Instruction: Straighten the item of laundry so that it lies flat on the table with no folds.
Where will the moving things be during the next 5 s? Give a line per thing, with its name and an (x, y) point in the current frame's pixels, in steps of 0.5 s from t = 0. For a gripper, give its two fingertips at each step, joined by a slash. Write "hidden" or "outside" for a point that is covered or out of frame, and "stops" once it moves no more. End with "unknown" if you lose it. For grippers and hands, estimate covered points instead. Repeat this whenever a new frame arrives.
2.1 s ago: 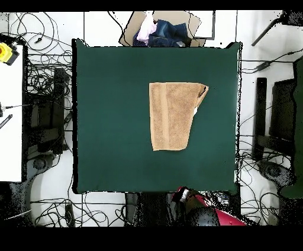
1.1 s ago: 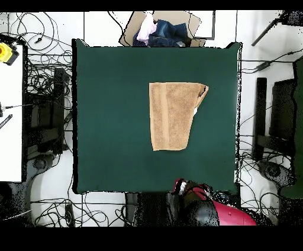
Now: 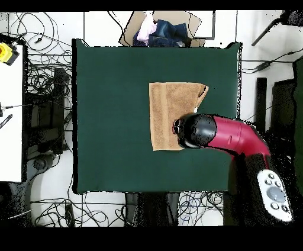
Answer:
gripper: (182, 128)/(192, 129) (179, 103)/(189, 103) (177, 88)/(186, 89) (178, 88)/(187, 90) (186, 91)/(195, 93) (187, 97)/(196, 99) (185, 104)/(194, 106) (200, 107)/(208, 109) (225, 109)/(233, 113) (221, 110)/(229, 113) (220, 111)/(228, 113)

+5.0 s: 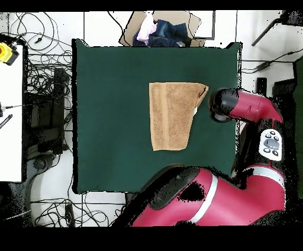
gripper: (220, 111)/(228, 113) (221, 108)/(229, 110) (218, 104)/(226, 105) (212, 104)/(221, 105) (212, 105)/(220, 106) (215, 102)/(224, 103) (215, 105)/(223, 105) (211, 120)/(220, 120) (214, 119)/(223, 119) (219, 97)/(227, 96) (215, 82)/(224, 83)

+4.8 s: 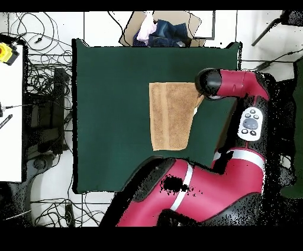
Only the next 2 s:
gripper: (218, 85)/(227, 85) (212, 82)/(221, 82) (202, 84)/(210, 85) (196, 84)/(205, 85) (192, 89)/(200, 90)

